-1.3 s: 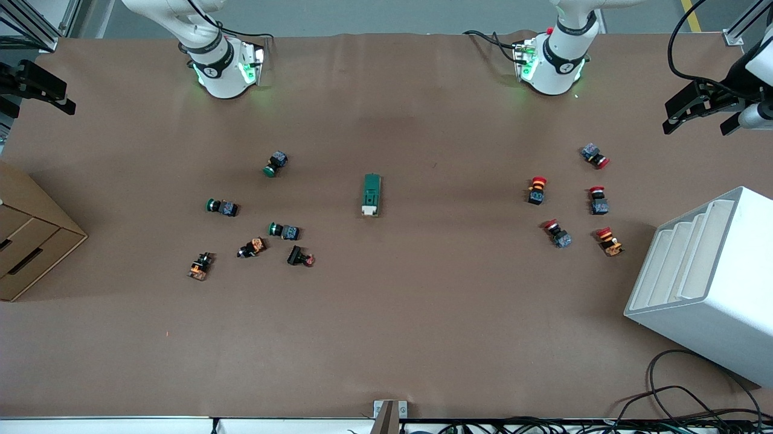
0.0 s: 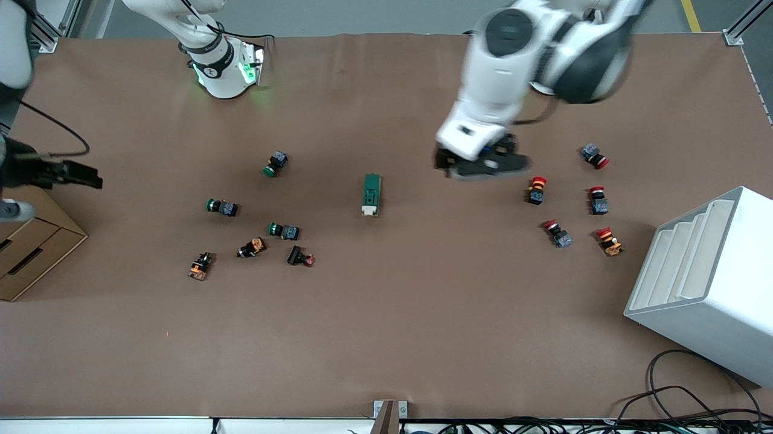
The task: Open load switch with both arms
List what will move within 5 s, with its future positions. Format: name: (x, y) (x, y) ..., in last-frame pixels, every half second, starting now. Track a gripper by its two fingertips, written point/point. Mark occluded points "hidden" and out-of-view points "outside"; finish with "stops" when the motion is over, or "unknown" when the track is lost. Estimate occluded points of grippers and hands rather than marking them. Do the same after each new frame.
robot's left gripper: (448, 174)/(490, 170) (378, 161)/(412, 154) (356, 167)/(386, 166) (354, 171)/(383, 172) (359, 174)/(387, 176) stops
robot's right gripper: (53, 185)/(99, 184) (108, 196)/(151, 206) (227, 192)/(253, 220) (308, 211)/(321, 244) (345, 202)/(352, 233) (356, 197)/(361, 228) (362, 188)/(369, 218) (362, 182)/(368, 212) (359, 174)/(366, 204) (361, 166)/(369, 196) (363, 159)/(370, 188)

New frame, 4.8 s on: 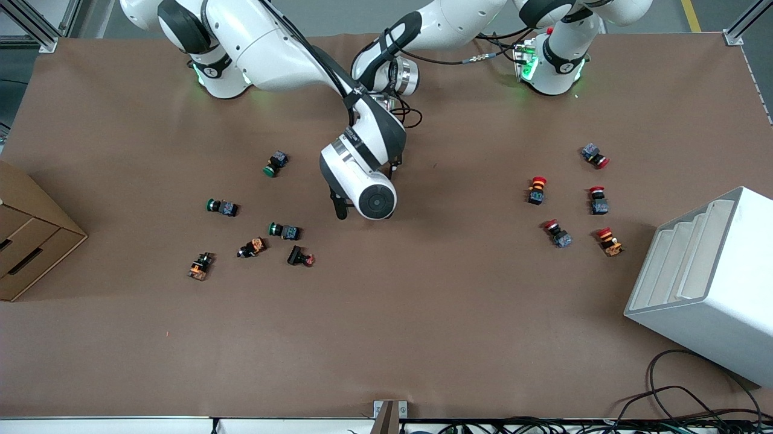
robot's left gripper: (359, 176)/(388, 179) (359, 176)/(388, 179) (359, 176)/(388, 179) (359, 176)/(388, 179) (353, 179)/(382, 178) (340, 169)/(370, 159) (388, 185)/(419, 164) (497, 211)/(532, 184) (595, 197)/(639, 176) (666, 163)/(715, 156) (647, 131)/(696, 128)
robot's right gripper: (362, 161)/(369, 191) (364, 157)/(371, 186) (364, 156)/(371, 185) (355, 164)/(367, 193) (298, 203)/(322, 229) (173, 227)/(213, 237) (67, 214)/(113, 212) (39, 205)/(88, 203) (29, 174)/(81, 172) (26, 128)/(78, 127) (21, 104)/(75, 103)

